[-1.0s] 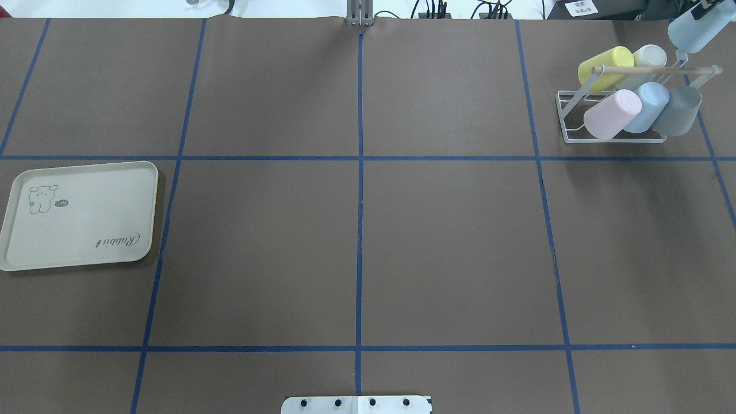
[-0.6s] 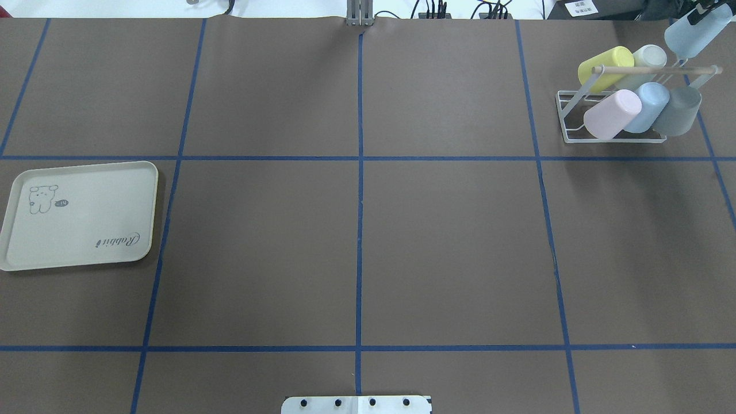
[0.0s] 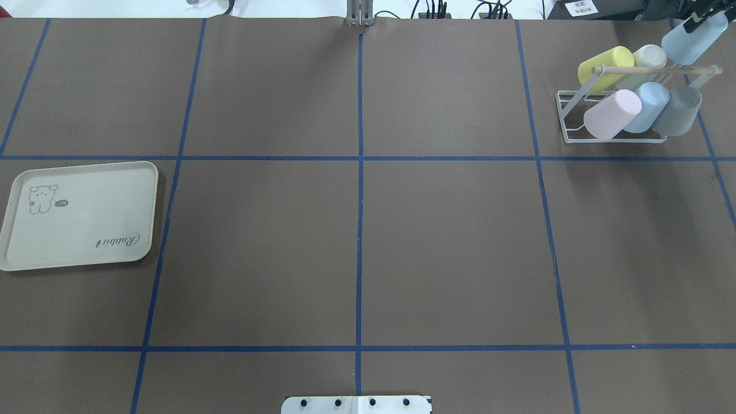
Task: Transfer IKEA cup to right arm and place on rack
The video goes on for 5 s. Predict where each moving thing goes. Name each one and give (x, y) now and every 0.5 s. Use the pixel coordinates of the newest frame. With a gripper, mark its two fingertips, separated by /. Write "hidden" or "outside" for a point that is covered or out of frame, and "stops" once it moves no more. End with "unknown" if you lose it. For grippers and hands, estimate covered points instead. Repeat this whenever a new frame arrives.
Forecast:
light blue cup: (693, 38) (687, 48) (681, 58) (676, 66) stops
robot's right gripper: (686, 31)/(712, 28) (682, 43)/(708, 41) (673, 59)/(699, 55) (671, 59)/(706, 53) (688, 32)/(727, 25) outside outside outside outside outside outside

